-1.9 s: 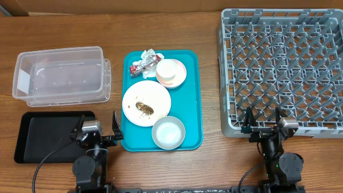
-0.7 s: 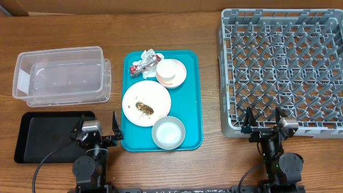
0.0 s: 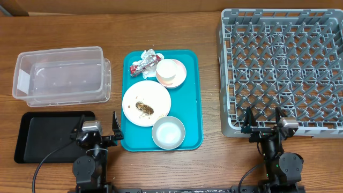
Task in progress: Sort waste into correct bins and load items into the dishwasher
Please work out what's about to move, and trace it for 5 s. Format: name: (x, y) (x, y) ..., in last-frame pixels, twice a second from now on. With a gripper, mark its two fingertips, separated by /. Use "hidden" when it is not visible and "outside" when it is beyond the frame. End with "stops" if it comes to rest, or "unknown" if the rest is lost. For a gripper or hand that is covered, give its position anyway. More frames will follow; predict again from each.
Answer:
robot's left gripper: (84, 115)/(113, 112) (84, 115)/(113, 112) (84, 115)/(113, 112) (84, 115)/(113, 112) (84, 115)/(113, 112) (86, 112)/(115, 110) (113, 106)/(133, 119) (102, 78)/(128, 83) (107, 43)/(131, 41) (123, 49)/(150, 56) (129, 60)/(149, 70)

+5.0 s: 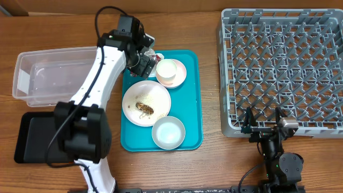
red and silver foil wrapper: (145, 65) (145, 65) (145, 65) (145, 64) (145, 60) (144, 61) (118, 47) (88, 46) (79, 74) (81, 74) (83, 73)
robot's left gripper: (129, 60)/(149, 70) (133, 63)/(149, 73) (137, 62)/(147, 68) (140, 64)/(144, 66) (142, 59)/(142, 59) (139, 63)/(142, 63) (133, 50)/(133, 50) (71, 54)/(72, 54) (63, 71)/(78, 49) (123, 47)/(145, 41) (126, 43)/(147, 39)

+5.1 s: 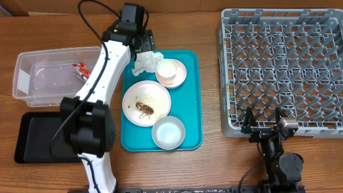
large crumpled white napkin: (145, 62) (145, 62) (145, 62) (144, 63) (140, 63) (117, 55) (68, 78) (70, 81) stops
small crumpled white napkin: (152, 60) (152, 60) (152, 60) (152, 60) (152, 60) (152, 60) (152, 60) (152, 60) (152, 60) (152, 60) (145, 55)
robot's left gripper: (129, 46)/(149, 42) (141, 61)/(156, 52) (141, 57)/(151, 49) (141, 55)/(143, 53) (135, 48)/(135, 48) (102, 41)/(102, 41) (47, 68)/(55, 51) (88, 44)/(103, 30) (129, 42)/(144, 33) (139, 58)/(151, 51) (144, 64)/(155, 59)

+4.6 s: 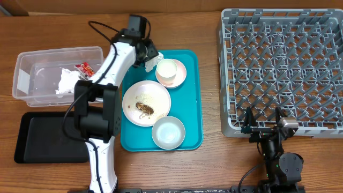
small crumpled white napkin: (152, 60) (144, 54) (136, 49) (118, 51) (61, 84) stops
robot's left gripper: (142, 60)/(154, 53) (143, 64)/(153, 60) (146, 66)/(146, 66) (90, 44)/(90, 44) (39, 80)/(55, 56) (46, 81)/(65, 56) (58, 90)/(84, 67) (119, 88)/(149, 78) (155, 118)/(177, 120) (168, 121)/(188, 125) (167, 116)/(194, 121)

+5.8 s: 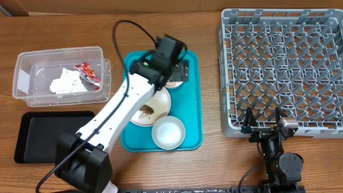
robot's left gripper: (155, 69)/(182, 68) (116, 57)/(145, 51) (78, 70)/(109, 61) (56, 72)/(86, 59) (69, 69)/(91, 58) (45, 82)/(68, 61) stops
robot's right gripper: (249, 108)/(276, 107) (249, 108)/(276, 107) (249, 108)/(276, 107) (249, 108)/(276, 107) (249, 108)/(276, 107) (249, 108)/(276, 107) (247, 107)/(274, 106) (236, 121)/(236, 114) (266, 105)/(261, 98) (208, 34)/(229, 37) (155, 50)/(182, 45)

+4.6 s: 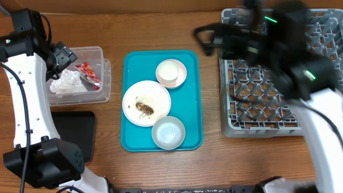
white cup: (169, 72) (169, 72) hidden hidden hidden hidden (300, 48) (286, 60) (272, 74) (273, 75) (275, 75)
robot's right gripper: (186, 35)/(212, 35) (157, 54)/(181, 50) (150, 73)/(169, 68) (155, 73)/(164, 70) (161, 74)/(161, 74) (172, 46)/(172, 46) (296, 35)/(296, 35) (295, 61)/(295, 61) (280, 71)/(280, 71) (281, 72)/(281, 72) (283, 72)/(283, 72)

